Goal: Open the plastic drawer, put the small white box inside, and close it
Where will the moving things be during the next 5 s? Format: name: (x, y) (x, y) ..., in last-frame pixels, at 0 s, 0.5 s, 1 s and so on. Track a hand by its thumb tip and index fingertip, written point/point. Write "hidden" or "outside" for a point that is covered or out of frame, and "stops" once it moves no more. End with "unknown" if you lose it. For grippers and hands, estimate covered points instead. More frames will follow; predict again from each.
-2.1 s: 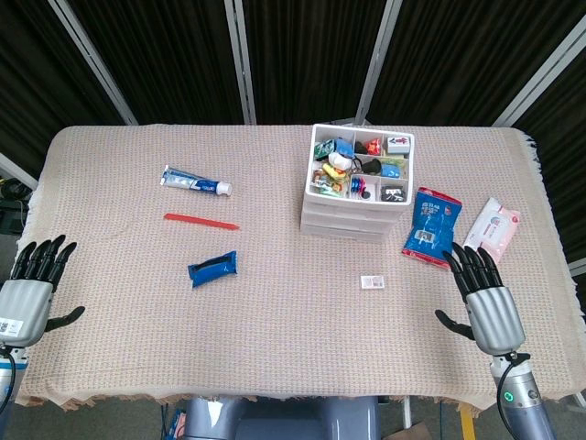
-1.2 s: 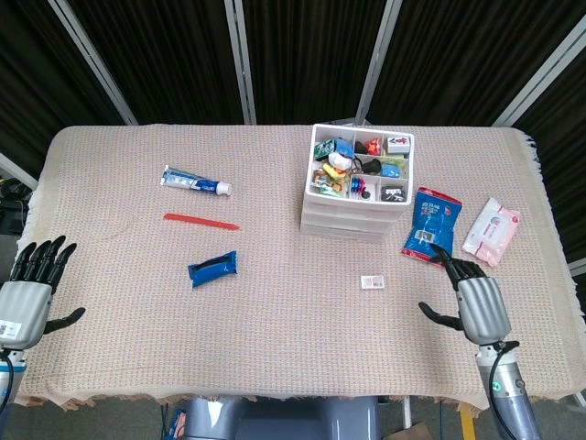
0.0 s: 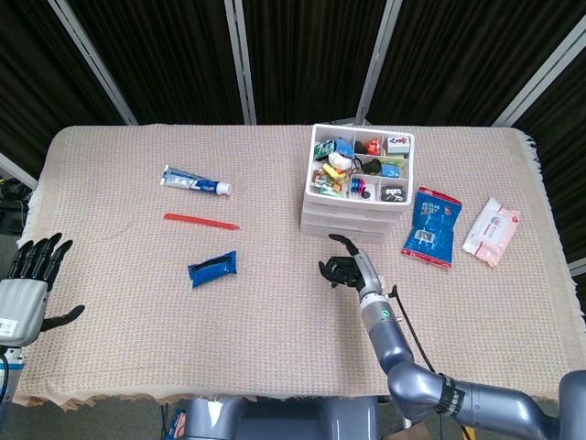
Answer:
clear plastic drawer: (348, 216) (348, 216) (348, 216) (348, 216) (348, 216) (346, 216) (342, 221) (338, 229) (334, 236) stops
white drawer cabinet with organizer top: (355, 182) (355, 182) (355, 182) (355, 182) (355, 182) (353, 181) (349, 184) (346, 188) (342, 192) stops
right robot hand: (320, 262)/(330, 236) (321, 248)/(333, 226) (324, 240)/(333, 225) (322, 236)/(327, 225) (329, 231)/(334, 222) (326, 230)/(329, 223) (324, 238)/(326, 231) (321, 254)/(324, 244) (319, 271)/(323, 255) (327, 279)/(333, 257) (353, 278)/(358, 248)

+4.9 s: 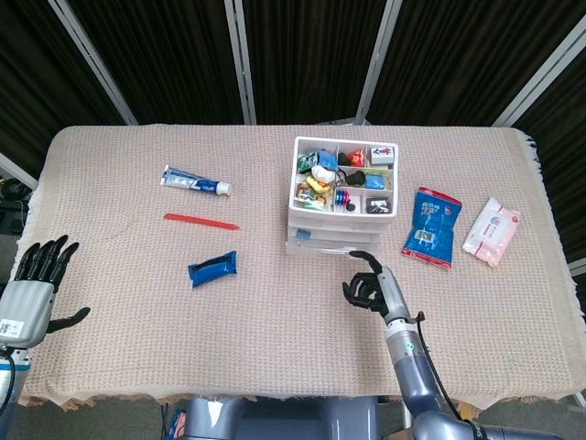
clear plastic drawer: (334, 236) (334, 237) (335, 241) (336, 251) stops
right robot hand: (344, 282)/(350, 253) (369, 270)/(373, 243) (370, 272)/(370, 254) (374, 280)/(374, 263) (375, 280)/(375, 262) (376, 278)/(385, 238) (389, 294)/(401, 254) (382, 307)/(392, 271) (377, 310)/(387, 276) (369, 308)/(380, 275) (363, 303)/(375, 272)

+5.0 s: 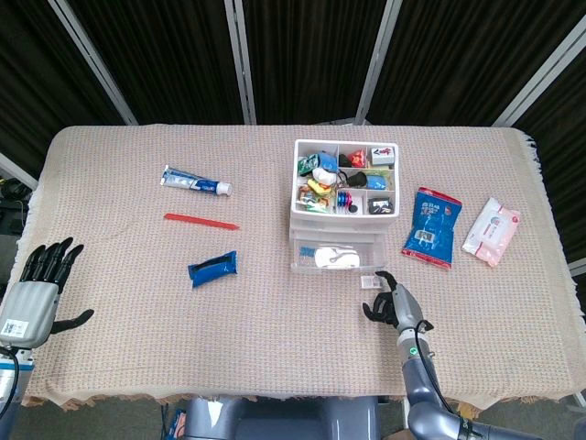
small white box: (372, 282) (372, 284) (374, 291) (376, 296) (376, 297) (376, 297) (376, 297) (373, 297) (369, 298) (365, 297) (379, 298)
right robot hand: (363, 303)/(375, 272) (362, 302)/(370, 274) (366, 302)/(371, 282) (369, 302)/(372, 286) (372, 304)/(377, 282) (377, 306)/(382, 277) (379, 307)/(384, 275) (375, 309)/(379, 279) (372, 306)/(375, 286) (372, 304)/(374, 287) (381, 301)/(383, 285)

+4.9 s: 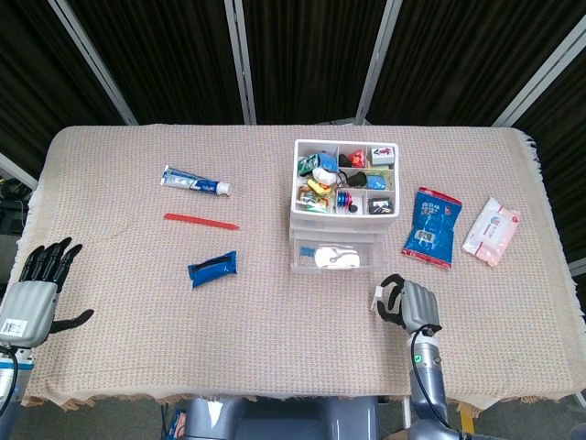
small white box: (376, 298) (387, 297) (393, 287) (389, 269) (372, 253) (363, 245) (348, 254) stops
right robot hand: (379, 302)/(381, 285) (391, 301)/(393, 284) (396, 291)/(399, 274) (393, 275)/(396, 256) (375, 258)/(378, 240) (366, 249)/(375, 224) (368, 259)/(379, 226) (391, 279)/(390, 236) (397, 298)/(380, 262) (381, 308)/(356, 280) (370, 310)/(346, 284)

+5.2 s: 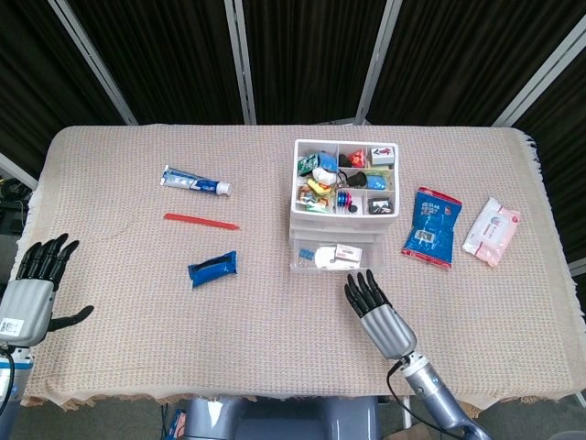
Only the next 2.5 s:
small white box: (348, 254) (348, 254) (348, 248) (347, 241) hidden hidden
clear plastic drawer: (337, 253) (337, 253) (337, 246) (337, 234) (340, 227) (341, 225)
right robot hand: (368, 310)/(345, 285) (363, 310)/(339, 286) (356, 299)/(334, 274) (357, 284)/(337, 259) (364, 272)/(346, 246) (365, 270)/(348, 245)

